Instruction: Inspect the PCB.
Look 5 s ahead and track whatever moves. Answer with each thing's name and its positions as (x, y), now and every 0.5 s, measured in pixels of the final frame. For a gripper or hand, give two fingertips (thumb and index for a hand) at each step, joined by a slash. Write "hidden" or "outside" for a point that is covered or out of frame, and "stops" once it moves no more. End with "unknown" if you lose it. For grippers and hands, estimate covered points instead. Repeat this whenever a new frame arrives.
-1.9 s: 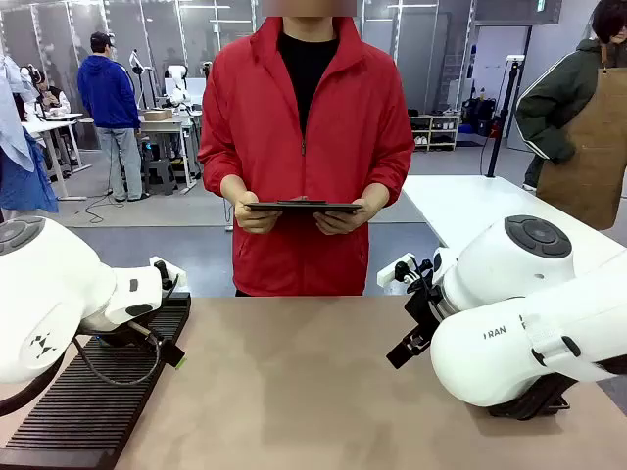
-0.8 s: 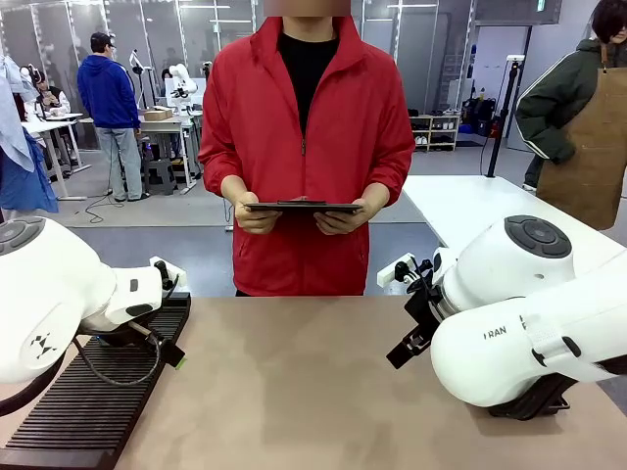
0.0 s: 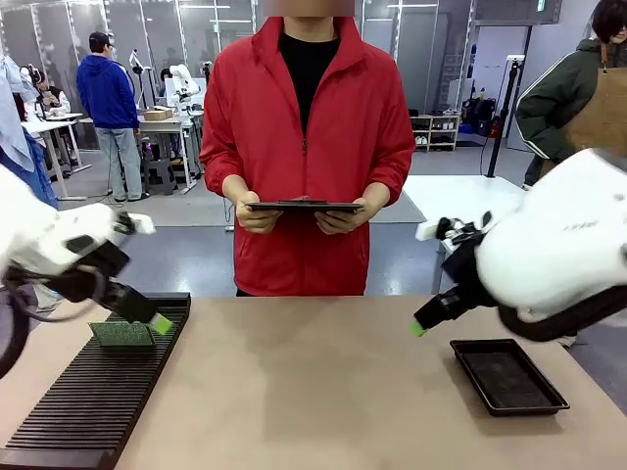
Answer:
robot's left gripper: (168, 331)/(141, 318) (81, 291)/(81, 298) outside outside outside outside outside outside (65, 348)/(65, 311) (65, 345)/(64, 308) (68, 347)/(77, 305)
robot's right gripper: (448, 317)/(413, 331) (494, 310)/(474, 299) (592, 343)/(601, 319) outside stops

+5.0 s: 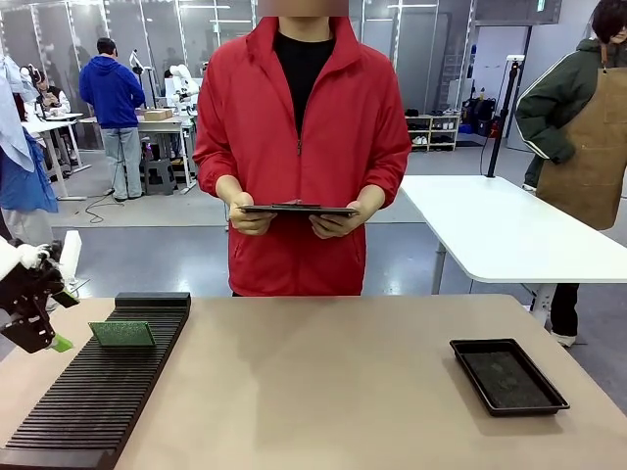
green circuit board: (122, 334) (122, 334) (122, 334) (122, 334) (122, 334) (123, 333) (123, 327) (105, 286) (98, 270) (123, 269) (164, 264)
robot's left gripper: (68, 347)/(77, 305) (77, 345)/(93, 305) (82, 334)/(96, 299) (96, 334)/(102, 317) (99, 337)/(101, 332) (99, 338)/(100, 336) (98, 332)/(98, 331) (73, 286)/(73, 285) (84, 295)/(84, 295) (83, 293)/(83, 293) (160, 291)/(160, 291)

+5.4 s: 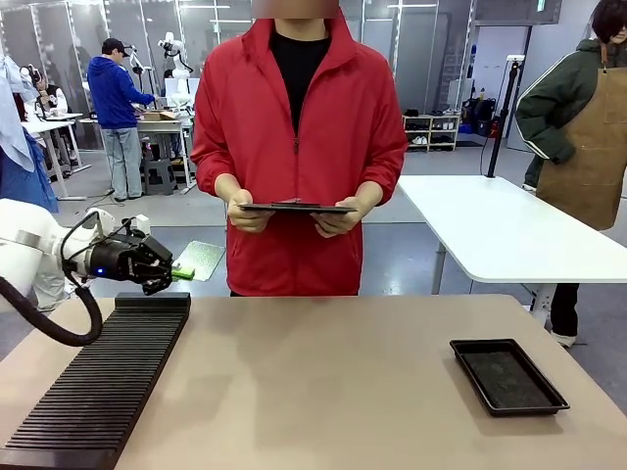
green circuit board: (197, 260) (209, 250) (210, 249) (210, 249) (210, 249) (210, 249) (210, 249) (210, 248) (214, 245) (219, 236) (227, 208)
black clipboard with paper: (297, 208) (298, 207) (300, 208) (310, 201) (323, 199) (331, 204) (332, 208) (325, 207) (310, 209) (310, 211) (313, 213)
red pen: (291, 201) (292, 200) (294, 201) (304, 193) (316, 190) (322, 197) (318, 202) (311, 201) (298, 202) (298, 205) (301, 208)
hand on the left: (251, 202)/(272, 213) (251, 201)/(273, 212) (253, 202)/(275, 212) (236, 210)/(259, 221) (206, 226)/(221, 236) (194, 237)/(194, 245) (206, 238)/(195, 247) (207, 239)/(195, 246) (212, 234)/(199, 242) (218, 226)/(204, 234) (227, 201)/(221, 212)
hand on the right: (337, 204)/(317, 214) (337, 204)/(317, 214) (338, 204)/(319, 214) (351, 198)/(328, 209) (363, 195)/(340, 206) (366, 197)/(346, 209) (364, 200)/(343, 212) (358, 200)/(337, 211) (349, 203)/(329, 214) (350, 205)/(331, 217) (354, 206)/(335, 220)
robot's left gripper: (196, 274)/(196, 275) (210, 259)/(211, 260) (209, 260)/(209, 261) (209, 260)/(209, 261) (209, 260)/(209, 261) (209, 260)/(209, 261) (209, 260)/(210, 261) (209, 256)/(210, 265) (203, 246)/(208, 276) (203, 247)/(208, 278) (200, 246)/(205, 283)

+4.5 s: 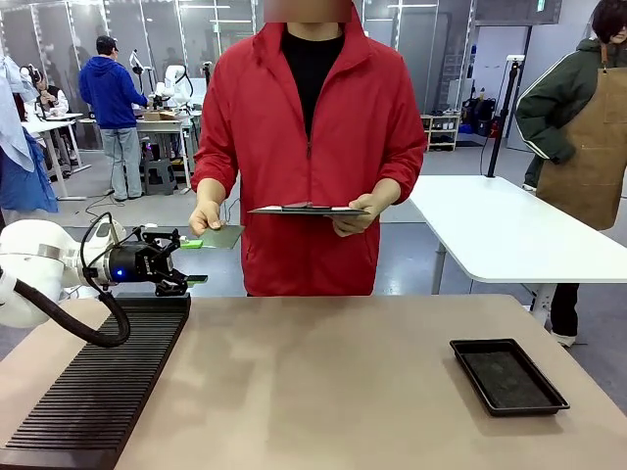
green circuit board: (219, 236) (227, 208) (248, 163) (304, 147) (309, 151) (308, 159) (312, 147) (310, 149) (308, 152) (312, 159) (342, 167)
black clipboard with paper: (310, 211) (313, 213) (315, 211) (315, 203) (315, 203) (312, 204) (314, 203) (314, 201) (313, 199) (317, 207) (326, 219)
red pen: (298, 205) (301, 208) (304, 206) (307, 196) (306, 197) (303, 199) (306, 196) (306, 194) (305, 192) (306, 201) (313, 216)
hand on the left: (218, 226)/(204, 234) (227, 201)/(221, 212) (238, 155)/(238, 164) (286, 134)/(293, 149) (290, 139)/(297, 153) (287, 148)/(297, 161) (290, 133)/(298, 146) (290, 141)/(300, 154) (288, 146)/(300, 159) (292, 154)/(303, 164) (312, 150)/(326, 162)
hand on the right: (350, 205)/(331, 217) (354, 206)/(335, 220) (356, 204)/(335, 216) (355, 198)/(333, 209) (354, 198)/(332, 209) (351, 199)/(330, 210) (352, 197)/(331, 208) (352, 195)/(331, 206) (352, 193)/(331, 205) (355, 200)/(336, 213) (363, 212)/(345, 227)
robot's left gripper: (203, 247)/(208, 278) (200, 246)/(205, 283) (200, 246)/(205, 283) (200, 246)/(205, 283) (192, 245)/(198, 283) (42, 269)/(64, 316) outside outside stops

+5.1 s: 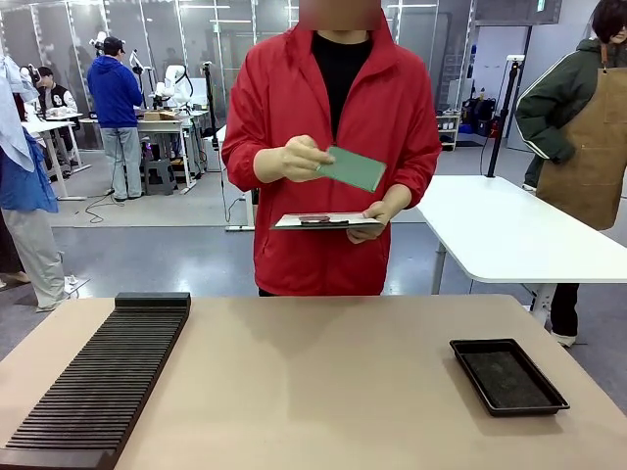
green circuit board: (351, 168) (372, 174) (372, 208) (364, 222) (366, 224) (370, 225) (374, 227) (374, 229) (372, 229) stops
black clipboard with paper: (327, 221) (329, 230) (328, 236) (328, 237) (336, 235) (344, 234) stops
red pen: (315, 218) (316, 227) (313, 233) (314, 233) (322, 231) (330, 230) stops
hand on the left: (317, 147)/(333, 160) (344, 166)/(345, 177) (355, 202)/(356, 216) (350, 214)/(352, 229) (354, 216)/(353, 232) (360, 216)/(357, 234) (362, 218)/(359, 237) (362, 219)/(359, 238) (360, 219)/(356, 238) (358, 219)/(353, 238) (359, 214)/(351, 234)
hand on the right: (364, 214)/(347, 230) (366, 221)/(348, 238) (363, 227)/(345, 243) (365, 229)/(345, 245) (373, 229)/(354, 245) (380, 228)/(362, 245) stops
robot's right gripper: outside outside outside outside (552, 333)/(555, 291) (475, 285)/(471, 235) (420, 261)/(417, 207) (376, 257)/(375, 202) (363, 243)/(363, 221) (361, 237)/(361, 231) (363, 232)/(363, 231)

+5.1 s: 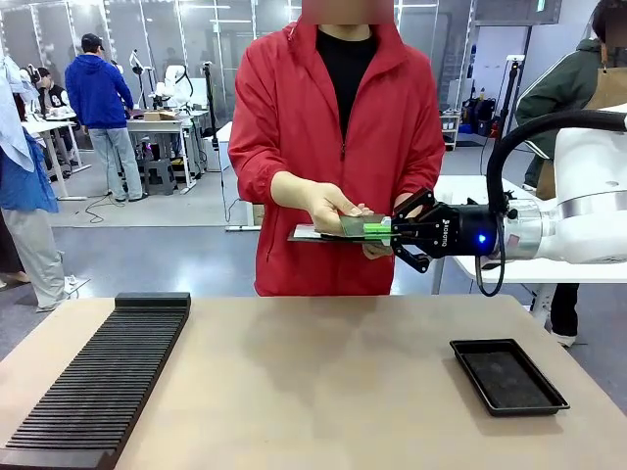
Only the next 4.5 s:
green circuit board: (366, 226) (366, 227) (366, 227) (366, 227) (366, 227) (366, 227) (401, 248) (460, 284) (518, 319) (507, 349)
black clipboard with paper: (347, 234) (347, 234) (344, 234) (340, 234) (334, 235) (326, 237) (324, 234) (326, 228) (328, 222) (326, 217)
red pen: (333, 230) (333, 230) (330, 231) (327, 231) (321, 233) (313, 235) (312, 231) (315, 223) (318, 215) (320, 181)
hand on the left: (360, 212)/(351, 233) (360, 213)/(351, 234) (360, 211)/(350, 235) (360, 209)/(350, 236) (348, 205)/(344, 240) (327, 201)/(333, 247) (318, 200)/(324, 242) (318, 203)/(315, 228) (317, 206)/(306, 214) (322, 175)/(319, 184)
hand on the right: (382, 228)/(362, 246) (382, 228)/(362, 246) (379, 228)/(360, 245) (376, 227)/(357, 245) (369, 227)/(351, 246) (361, 228)/(342, 248) (360, 225)/(340, 244) (364, 221)/(342, 235) (368, 216)/(344, 227) (368, 210)/(344, 222)
robot's right gripper: (364, 232)/(364, 231) (364, 233)/(364, 232) (364, 233)/(364, 232) (364, 233)/(364, 232) (364, 233)/(364, 232) (364, 233)/(364, 232) (365, 232)/(365, 231) (458, 273)/(458, 271) (519, 335)/(519, 333) (505, 373)/(504, 372)

